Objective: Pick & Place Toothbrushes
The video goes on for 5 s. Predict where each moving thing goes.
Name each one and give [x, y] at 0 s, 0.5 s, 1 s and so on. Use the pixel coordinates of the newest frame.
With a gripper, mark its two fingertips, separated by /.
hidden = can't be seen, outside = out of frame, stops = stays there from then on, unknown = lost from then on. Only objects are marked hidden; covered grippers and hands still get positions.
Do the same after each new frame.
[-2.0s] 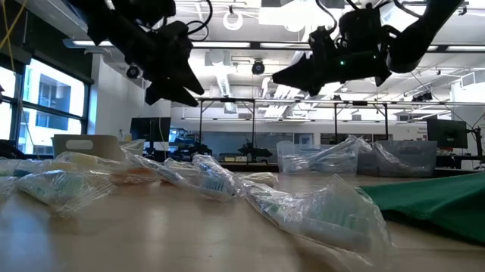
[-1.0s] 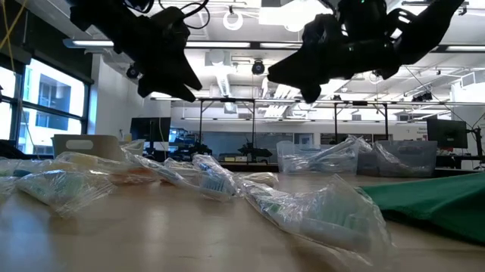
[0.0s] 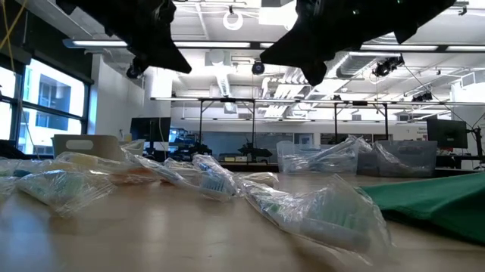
wrapped gray toothbrush: [220, 176] [220, 176] [220, 176] [220, 176] [220, 176] [220, 176] [228, 169] [238, 139] [261, 81] [285, 96] [297, 105]
wrapped green toothbrush: [312, 216] [312, 216] [312, 216] [312, 216] [312, 216] [315, 216] [280, 212] [261, 211] stops
robot's left gripper: [191, 70]/[191, 70] [185, 50]/[185, 50] [182, 52]/[182, 52] [181, 52]/[181, 52] [181, 53]/[181, 53] [181, 53]/[181, 53] [181, 53]/[181, 53] [180, 54]/[180, 54] [178, 57]/[178, 57] stops
robot's right gripper: [262, 58]/[262, 58] [240, 86]/[240, 86] [208, 115]/[216, 122] [197, 137]/[214, 147] [195, 147]/[212, 157] [195, 160]/[210, 168] [199, 163]/[202, 164] [193, 122]/[193, 123] [232, 73]/[232, 73] [260, 93]/[260, 93] [276, 106]/[276, 106]

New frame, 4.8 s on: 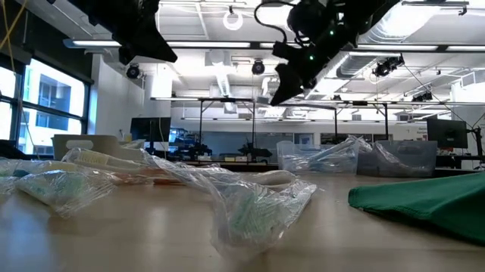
wrapped gray toothbrush: [296, 104] [298, 107] [299, 108] [301, 108] [311, 114] [312, 134] [314, 139] [316, 143] [318, 147] [319, 150] [319, 153]
robot's right gripper: [273, 104]/[273, 104] [278, 108]/[278, 108] [278, 107]/[278, 107] [276, 104]/[276, 104] [289, 113]/[289, 113] [291, 133]/[291, 133] [293, 131]/[293, 131] [292, 139]/[292, 139] [298, 145]/[298, 144] [296, 143]/[296, 141] [293, 128]/[293, 127]

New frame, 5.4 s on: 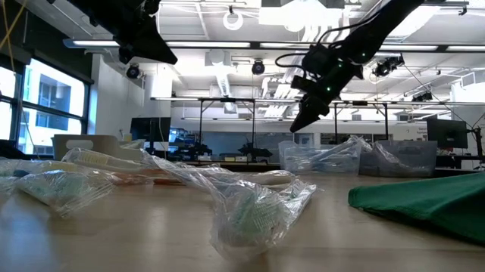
wrapped orange toothbrush: hidden hidden hidden hidden hidden hidden hidden [233, 170] [247, 146] [261, 122] [264, 113]
robot's left gripper: [177, 61]/[177, 61] [177, 61]/[177, 61] [177, 61]/[177, 61] [177, 61]/[177, 61] [177, 61]/[177, 61] [177, 61]/[177, 61] [177, 61]/[177, 61] [176, 62]/[176, 62] [176, 63]/[176, 63] [174, 65]/[174, 65] [168, 72]/[168, 72]
robot's right gripper: [292, 130]/[292, 130] [274, 116]/[269, 116] [259, 99]/[252, 98] [237, 122]/[230, 121] [219, 165]/[216, 163] [230, 184]/[225, 180] [231, 185]/[229, 184] [242, 172]/[242, 172] [270, 131]/[270, 131] [275, 121]/[275, 121] [267, 109]/[267, 109]

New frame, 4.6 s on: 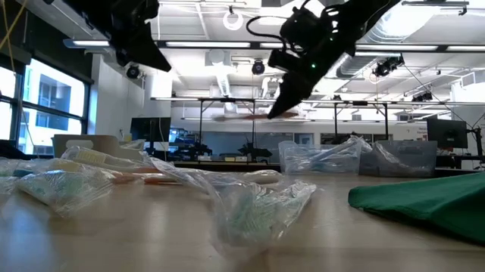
wrapped orange toothbrush: [255, 116] [266, 113] [302, 108] [348, 109] [372, 119] [386, 131] [388, 144] [390, 156] stops
robot's left gripper: [170, 69]/[170, 69] [168, 71]/[168, 71] [168, 65]/[168, 65] [171, 84]/[171, 84] [172, 86]/[172, 86] [174, 83]/[174, 83] [174, 83]/[174, 83] [174, 83]/[174, 83] [174, 83]/[174, 83] [177, 84]/[177, 84] [178, 84]/[178, 84]
robot's right gripper: [270, 117]/[270, 117] [270, 109]/[270, 109] [297, 112]/[297, 112] [343, 107]/[344, 107] [370, 120]/[372, 120] [384, 128]/[385, 128] [383, 135]/[392, 136] [369, 127]/[377, 127] [345, 109]/[350, 109] [323, 97]/[327, 98] [312, 93]/[316, 95]

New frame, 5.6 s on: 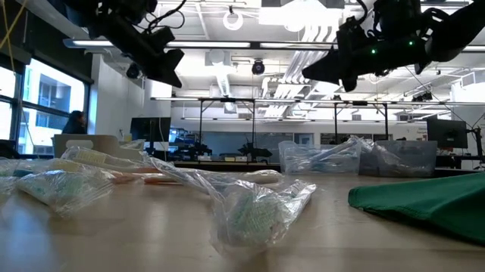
wrapped green toothbrush: [261, 211] [261, 211] [261, 211] [261, 211] [261, 211] [261, 211] [260, 211] [259, 211] [245, 198] [232, 185] [225, 154]
robot's left gripper: [181, 85]/[181, 85] [185, 92]/[185, 92] [197, 79]/[197, 79] [198, 72]/[198, 72] [201, 64]/[201, 64] [201, 64]/[201, 64] [201, 64]/[201, 64] [199, 67]/[199, 67] [197, 70]/[197, 70] [197, 70]/[197, 70] [196, 65]/[196, 65]
robot's right gripper: [302, 73]/[303, 75] [299, 63]/[300, 66] [301, 65]/[302, 68] [312, 62]/[310, 67] [315, 42]/[311, 48] [289, 77]/[282, 82] [325, 137]/[295, 140] [318, 185]/[285, 176] [316, 205]/[293, 196] [305, 200]/[301, 199] [311, 152]/[309, 151]

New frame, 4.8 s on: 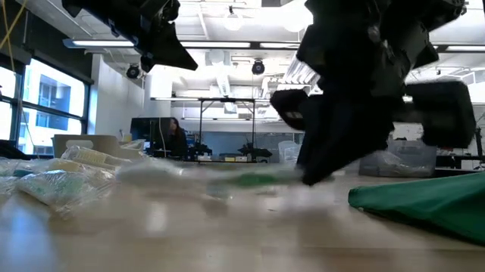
wrapped green toothbrush: [224, 178] [236, 130] [247, 93] [241, 77] [250, 67] [252, 62] stops
robot's left gripper: [197, 68]/[197, 68] [192, 69]/[192, 68] [186, 88]/[186, 88] [198, 104]/[198, 104] [214, 79]/[214, 79] [218, 85]/[218, 85] [220, 75]/[223, 71] [228, 64]/[233, 59] [237, 60]/[241, 54] stops
robot's right gripper: [304, 177]/[302, 177] [305, 109]/[303, 109] [280, 104]/[280, 104] [263, 86]/[263, 86] [269, 79]/[269, 79] [269, 74]/[269, 75] stops

